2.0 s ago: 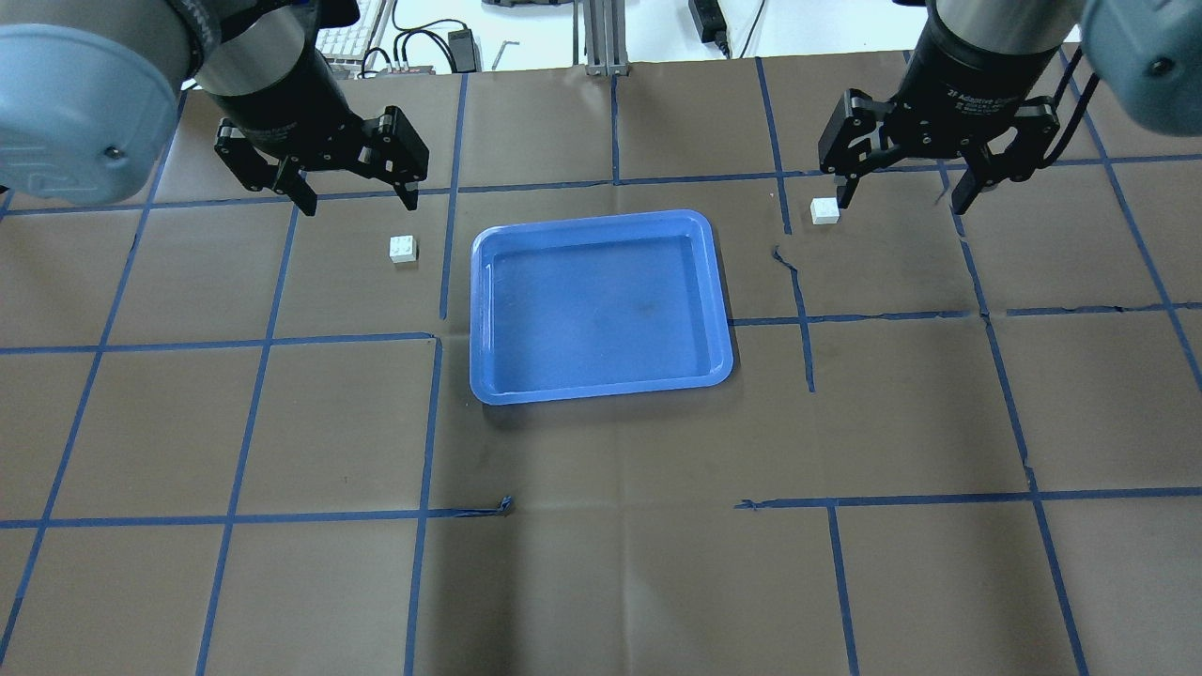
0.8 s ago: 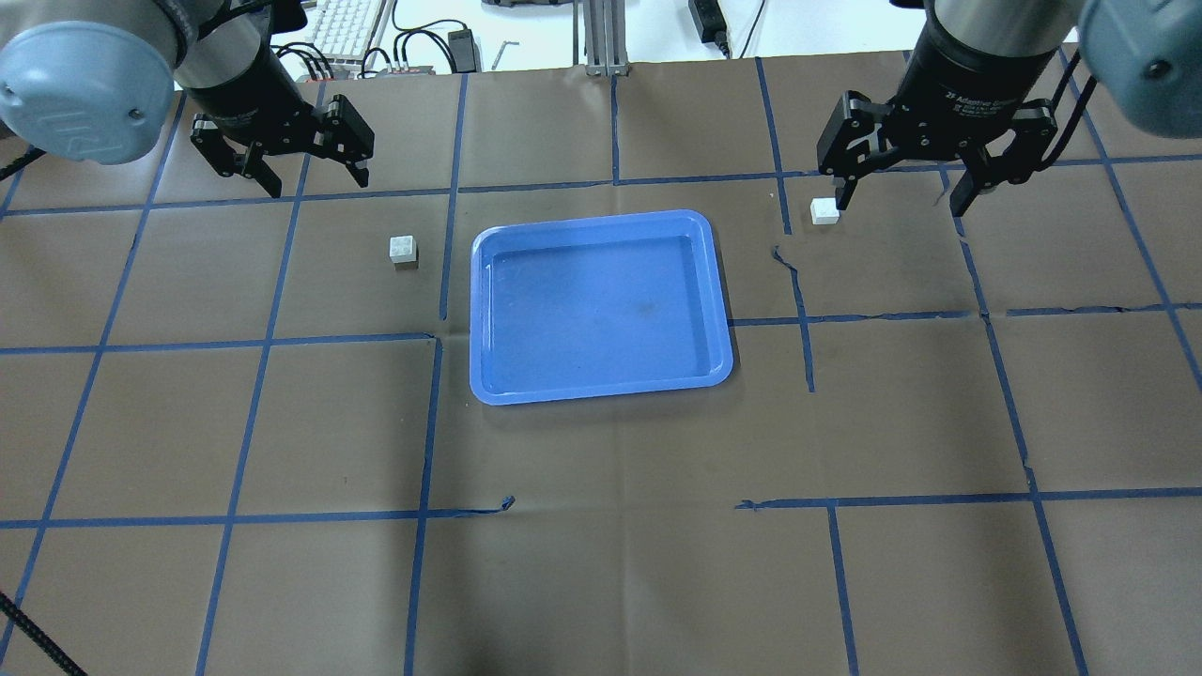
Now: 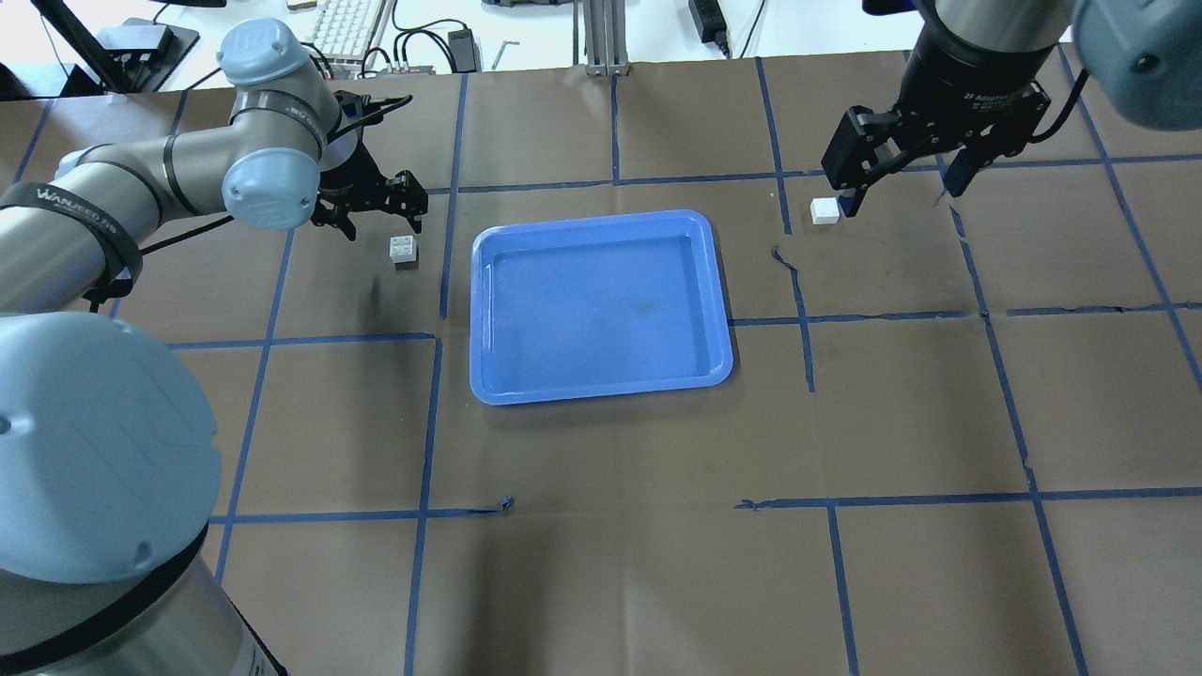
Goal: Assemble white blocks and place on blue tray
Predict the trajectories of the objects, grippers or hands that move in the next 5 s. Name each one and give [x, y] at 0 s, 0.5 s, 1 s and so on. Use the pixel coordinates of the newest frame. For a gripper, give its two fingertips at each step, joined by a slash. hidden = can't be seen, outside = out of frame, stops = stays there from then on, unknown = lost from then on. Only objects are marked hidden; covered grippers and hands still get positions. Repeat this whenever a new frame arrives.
white block: [402, 250] [402, 250] [402, 248] [407, 233] [474, 224] [553, 289] [570, 307] stops
white block: [824, 210] [824, 210] [824, 210] [824, 210] [824, 210] [824, 210] [824, 210] [824, 210] [824, 207] [824, 183] [794, 165]
robot's left gripper: [351, 230]/[411, 223] [368, 245]/[424, 240] [385, 248]/[411, 246] [414, 225]/[436, 229] [507, 226]/[519, 244] [547, 277]/[548, 298] [564, 293]/[564, 315] [571, 289]/[571, 325] [535, 242]/[543, 300] [412, 210]/[451, 262] [346, 203]/[422, 229]
robot's right gripper: [848, 208]/[945, 193] [870, 213]/[936, 164] [924, 185]/[935, 118] [947, 142]/[926, 78] [902, 167]/[885, 112] [863, 200]/[847, 149] [846, 228]/[832, 180] [838, 231]/[828, 195] [835, 217]/[830, 198] [839, 190]/[835, 170] [807, 170]/[803, 149]

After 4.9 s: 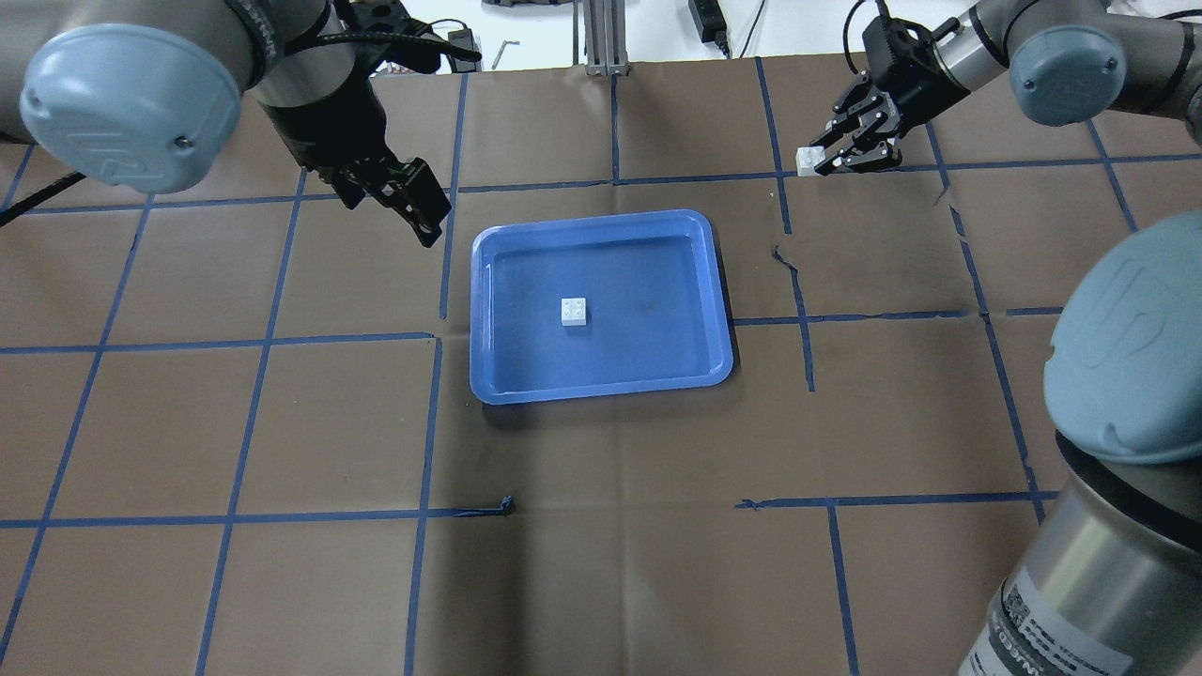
white block: [809, 161] [739, 178] [675, 220] [630, 265] [616, 296] [606, 305] stops
robot's left gripper: [360, 205]/[429, 238] [289, 202]/[382, 205] [273, 208]/[369, 200] [257, 202]/[353, 191] stops
robot's right gripper: [820, 172]/[816, 152] [750, 186]/[747, 166] [682, 229]/[680, 207] [636, 278]/[635, 256] [621, 308]/[620, 286] [609, 321]/[608, 299] stops

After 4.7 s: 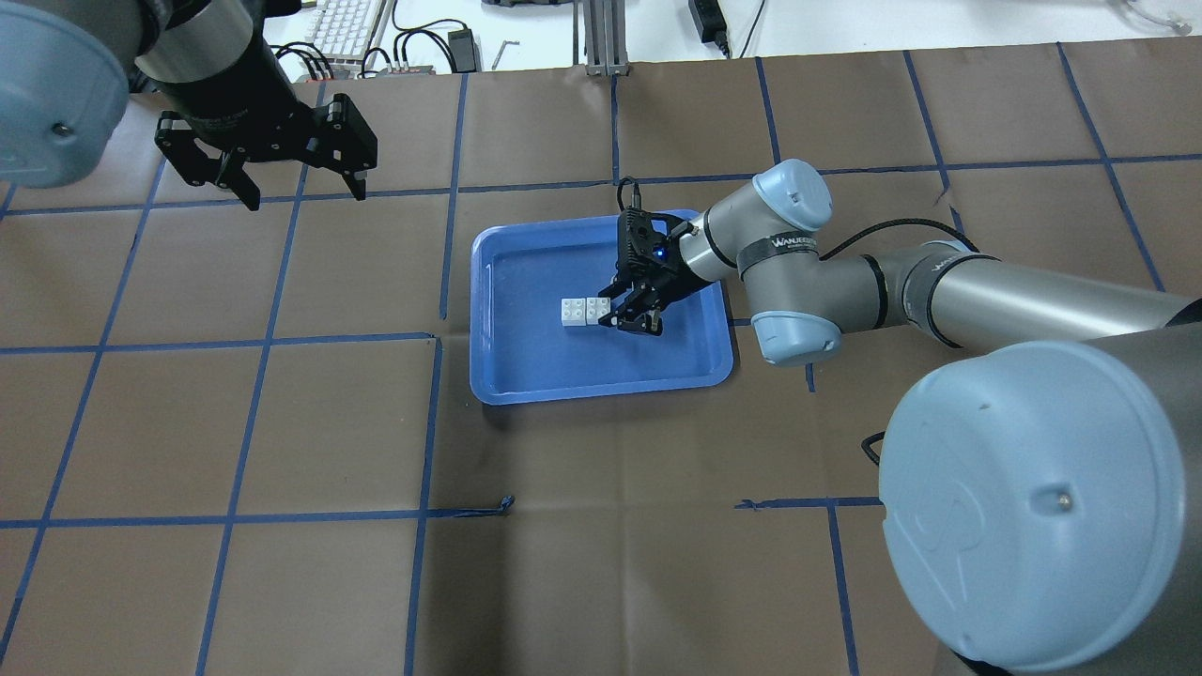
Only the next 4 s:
robot's right gripper: [604, 321]/[604, 299] [604, 322]/[605, 297] [606, 324]/[606, 282] [618, 284]/[627, 228] [670, 245]/[692, 192] [740, 204]/[783, 156] [828, 171]/[909, 150] [835, 188]/[939, 183] [831, 212]/[936, 208]

